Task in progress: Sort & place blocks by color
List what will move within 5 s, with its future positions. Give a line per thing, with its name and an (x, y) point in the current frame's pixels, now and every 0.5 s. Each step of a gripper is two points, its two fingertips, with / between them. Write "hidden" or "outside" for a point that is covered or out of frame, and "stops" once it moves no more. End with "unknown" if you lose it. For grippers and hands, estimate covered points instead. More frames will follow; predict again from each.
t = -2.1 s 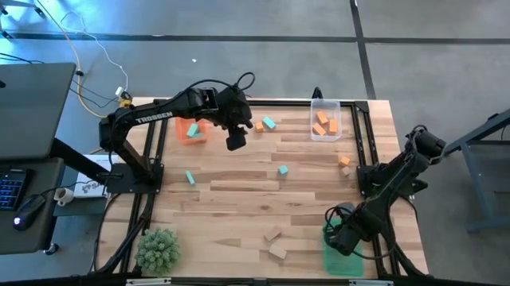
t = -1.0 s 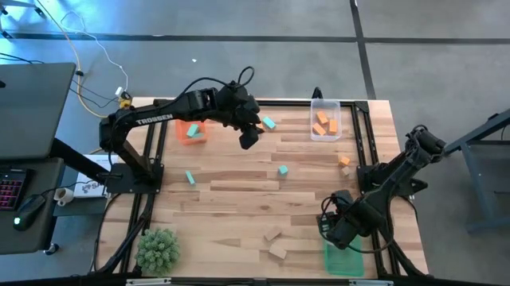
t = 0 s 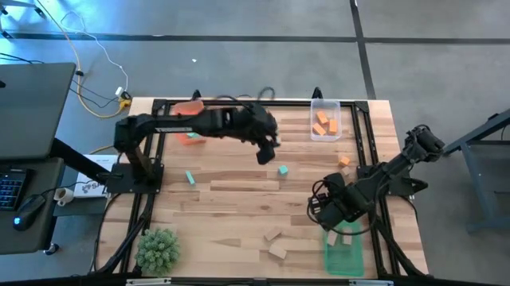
teal cube: (283, 170) (283, 170) (283, 170) (283, 170) hidden hidden (283, 169) (276, 159) (260, 135) (244, 111) hidden
robot's left gripper: (278, 135)/(280, 144) (284, 152)/(286, 161) (285, 158)/(286, 166) (284, 160)/(286, 167) (283, 162)/(285, 169) (285, 167)/(286, 174) (281, 168)/(282, 175) (278, 166)/(279, 171) (271, 154)/(272, 158) (249, 115)/(252, 120) (210, 111)/(214, 113)
robot's right gripper: (323, 200)/(333, 198) (325, 192)/(335, 192) (322, 182)/(332, 181) (322, 182)/(332, 181) (321, 181)/(332, 180) (322, 182)/(332, 181) (322, 183)/(332, 182) (320, 179)/(331, 177) (315, 158)/(324, 154) (308, 145)/(317, 140) (304, 135)/(312, 129)

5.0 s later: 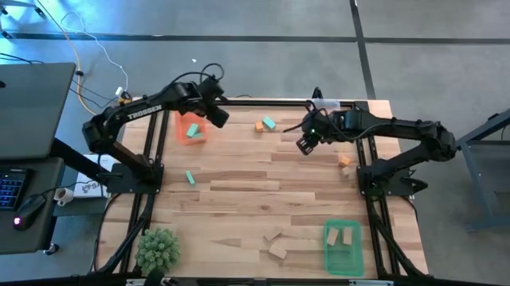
robot's left gripper: (210, 111)/(214, 113) (196, 128)/(201, 130) (189, 130)/(196, 133) (189, 126)/(197, 130) (192, 122)/(200, 126) (197, 141)/(203, 146) (198, 148)/(204, 154) (197, 148)/(203, 155) (197, 148)/(203, 155) (197, 148)/(203, 155) (195, 152)/(201, 159)
robot's right gripper: (304, 135)/(312, 129) (302, 133)/(309, 126) (302, 134)/(308, 127) (290, 143)/(295, 136) (278, 167)/(281, 157) (272, 205)/(269, 191) (273, 228)/(269, 215) (274, 239)/(269, 226) (275, 241)/(269, 229) (273, 240)/(272, 235) (284, 241)/(284, 236)

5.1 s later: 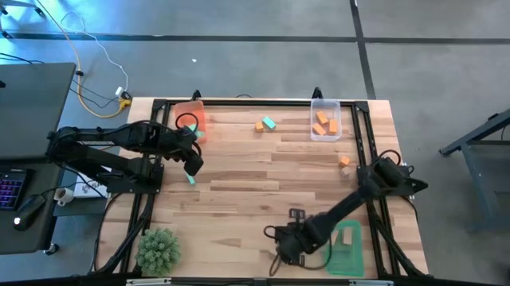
robot's right gripper: (288, 240)/(289, 235) (316, 235)/(319, 231) (343, 246)/(348, 243) (344, 254)/(349, 251) (342, 256)/(349, 252) (335, 251)/(346, 244) (316, 219)/(326, 210) (316, 183)/(325, 173) (337, 159)/(347, 151) (333, 145)/(344, 135) (332, 146)/(342, 136)

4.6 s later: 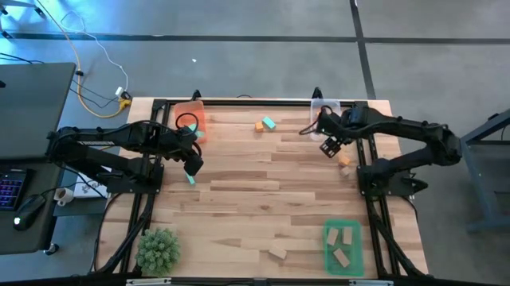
robot's right gripper: (333, 143)/(344, 134) (331, 148)/(341, 138) (337, 159)/(345, 149) (340, 165)/(348, 155) (340, 166)/(348, 158) (341, 164)/(344, 160) (315, 142)/(319, 139) (318, 117)/(322, 114) (320, 127)/(325, 125) (318, 125)/(324, 122) (317, 124)/(324, 121)

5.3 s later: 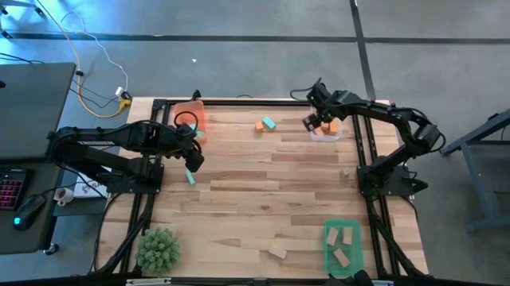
long teal block: (269, 122) (269, 122) (269, 122) (269, 122) (269, 122) hidden hidden hidden hidden (267, 107) (253, 104)
robot's left gripper: (195, 147)/(201, 153) (193, 142)/(201, 147) (189, 133)/(197, 136) (187, 132)/(196, 133) (187, 132)/(196, 134) (187, 132)/(196, 134) (187, 131)/(196, 133) (187, 131)/(196, 133) (187, 131)/(196, 134) (190, 132)/(198, 135) (209, 126)/(216, 130)
robot's right gripper: (313, 121)/(323, 116) (284, 97)/(293, 91) (265, 78)/(273, 71) (267, 103)/(275, 96) (265, 114)/(273, 108) (267, 125)/(274, 119) (267, 126)/(274, 119) (268, 131)/(274, 124) (276, 127)/(278, 124) (269, 116)/(272, 113) (248, 117)/(249, 114)

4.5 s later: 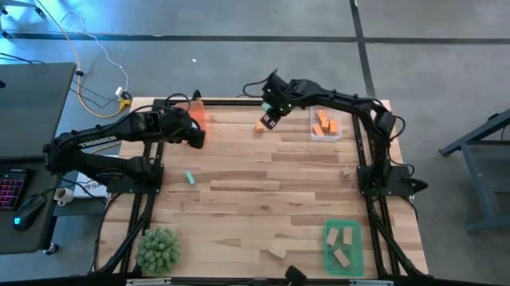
long teal block: (267, 107) (253, 104) (240, 101) (235, 100) (232, 101) (231, 104) (231, 108) (217, 116) (203, 124) (190, 133) (189, 133)
robot's left gripper: (190, 132)/(198, 135) (209, 126)/(216, 130) (218, 109)/(223, 112) (225, 100)/(227, 103) (235, 101)/(237, 105) (237, 100)/(238, 103) (234, 107)/(236, 110) (209, 112)/(213, 114) (191, 119)/(196, 121) (187, 123)/(192, 125) (186, 125)/(194, 128)
robot's right gripper: (269, 116)/(272, 113) (248, 117)/(249, 114) (243, 110)/(244, 107) (236, 108)/(237, 104) (235, 112)/(236, 108) (236, 113)/(236, 110) (240, 119)/(242, 110) (252, 117)/(259, 108) (265, 125)/(271, 116) (285, 148)/(290, 138) (285, 160)/(289, 149)

